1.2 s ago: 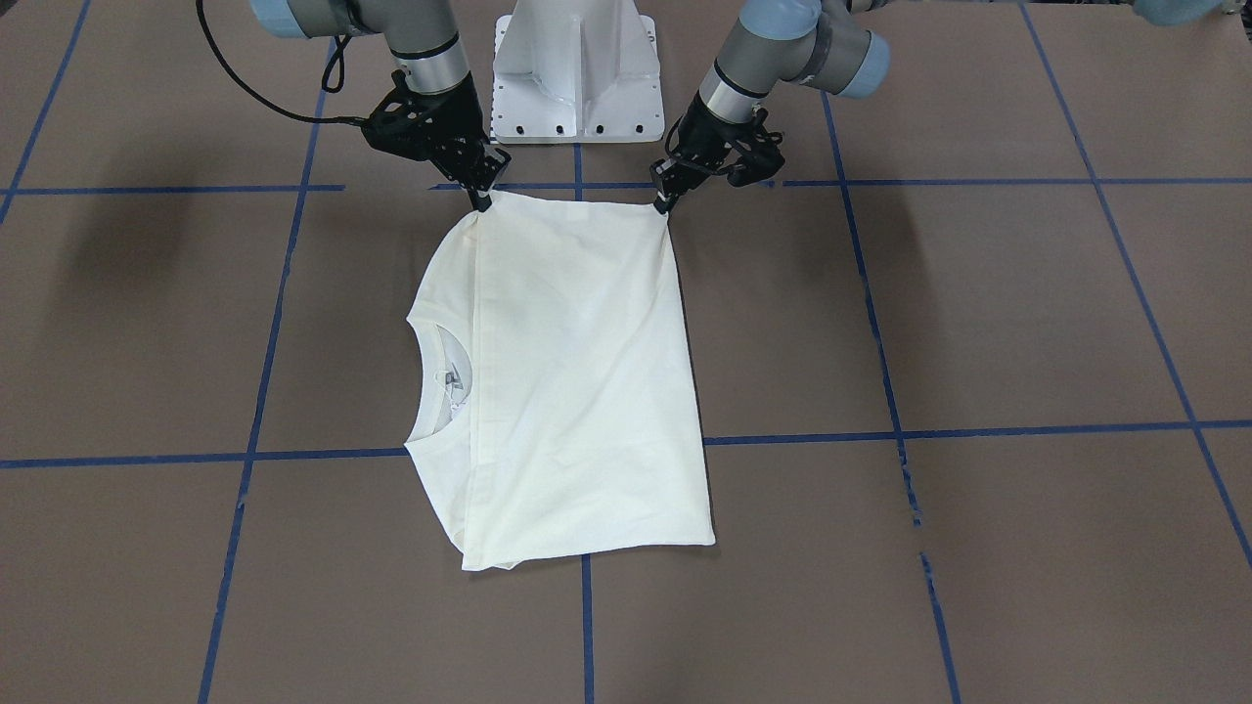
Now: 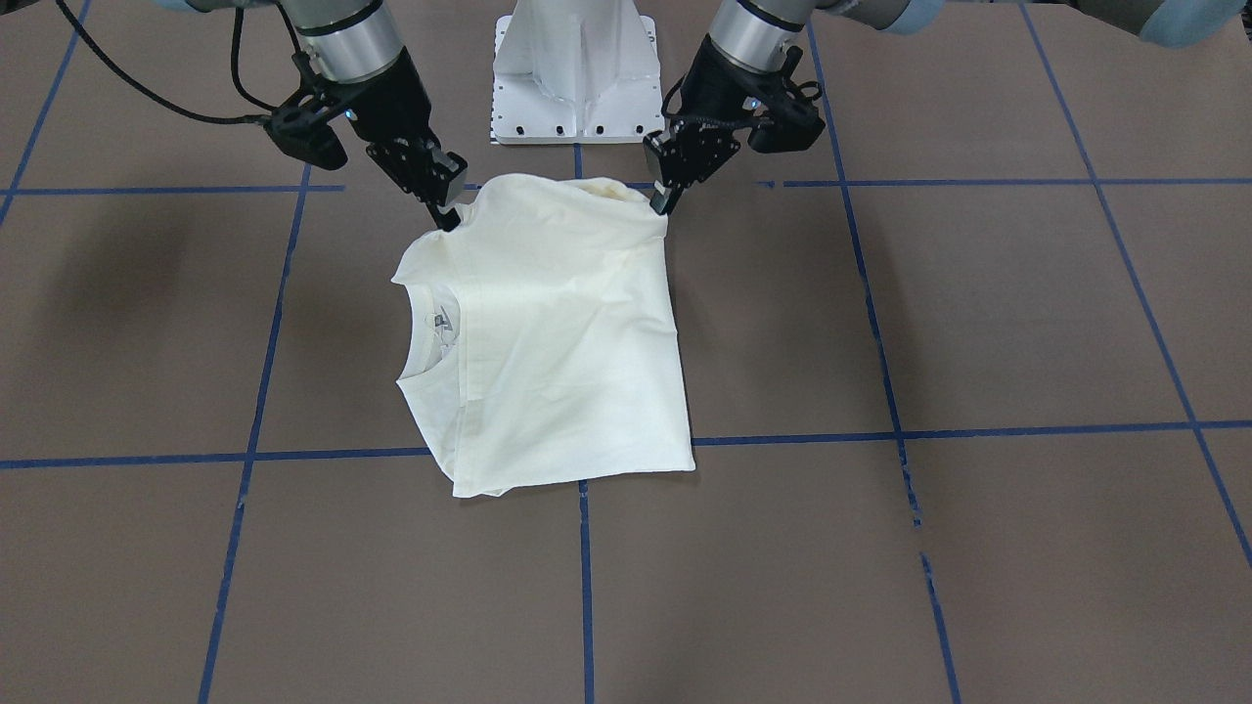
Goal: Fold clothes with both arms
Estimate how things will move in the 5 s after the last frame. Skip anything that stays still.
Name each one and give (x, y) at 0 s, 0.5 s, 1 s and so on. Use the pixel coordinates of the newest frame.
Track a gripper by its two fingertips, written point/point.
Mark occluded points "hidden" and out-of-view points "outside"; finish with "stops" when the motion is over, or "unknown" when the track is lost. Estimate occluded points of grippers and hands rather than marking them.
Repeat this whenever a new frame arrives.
white T-shirt: (550, 338) (553, 368) (556, 395) (557, 398) (558, 399) (558, 399) (558, 399) (558, 400) (560, 401) (567, 402) (574, 403)
robot's left gripper: (660, 213)/(659, 214) (672, 340)/(671, 340) (689, 421)/(686, 422) (740, 434)/(712, 439) (702, 388)/(702, 388) (656, 366)/(655, 365) (647, 311)/(646, 311) (648, 262)/(648, 261) (641, 292)/(641, 292) (619, 346)/(619, 346) (654, 367)/(654, 367)
robot's right gripper: (451, 231)/(450, 231) (451, 353)/(450, 352) (455, 412)/(454, 412) (460, 439)/(459, 439) (460, 443)/(459, 442) (460, 444)/(459, 444) (461, 445)/(460, 444) (462, 446)/(460, 445) (466, 449)/(461, 446) (469, 457)/(425, 436) (490, 430)/(428, 404)

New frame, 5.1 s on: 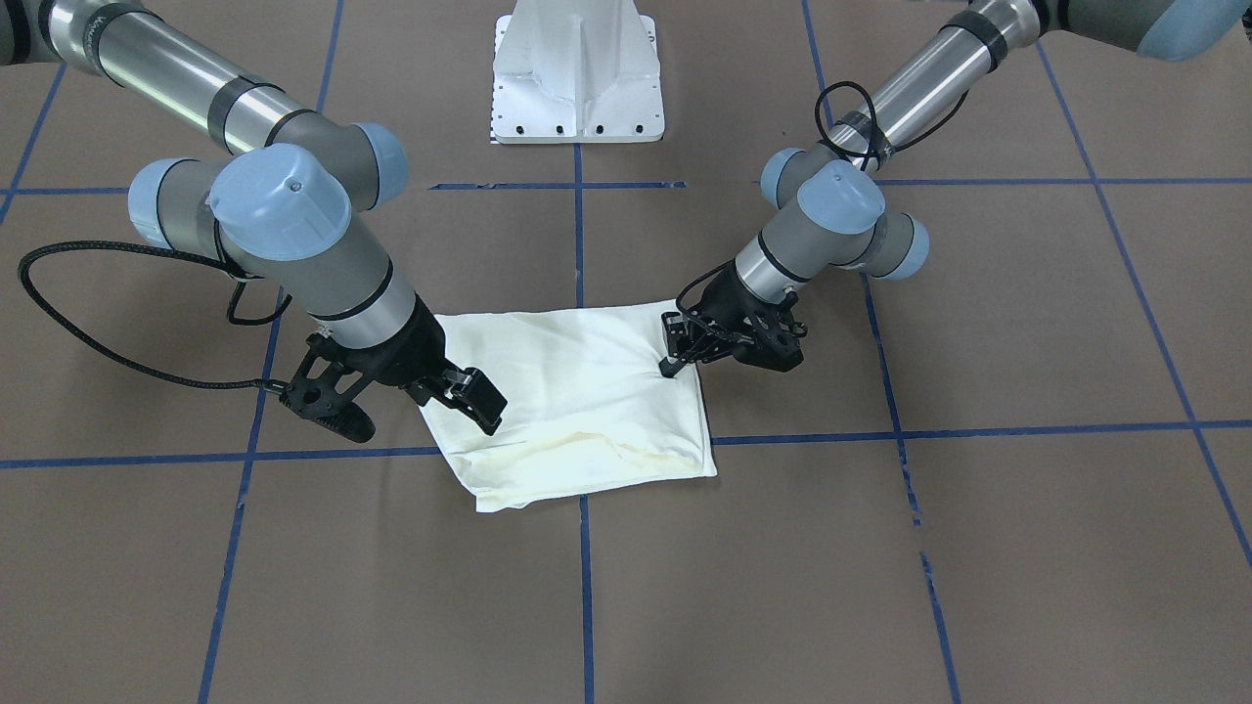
robot's left gripper: (664, 371)/(663, 371) (704, 359)/(703, 358) (827, 359)/(827, 359) (1123, 346)/(1122, 346) outside outside outside outside outside stops
robot's right gripper: (493, 426)/(430, 401) (479, 414)/(417, 389) (365, 394)/(305, 372) (55, 393)/outside outside outside outside outside stops

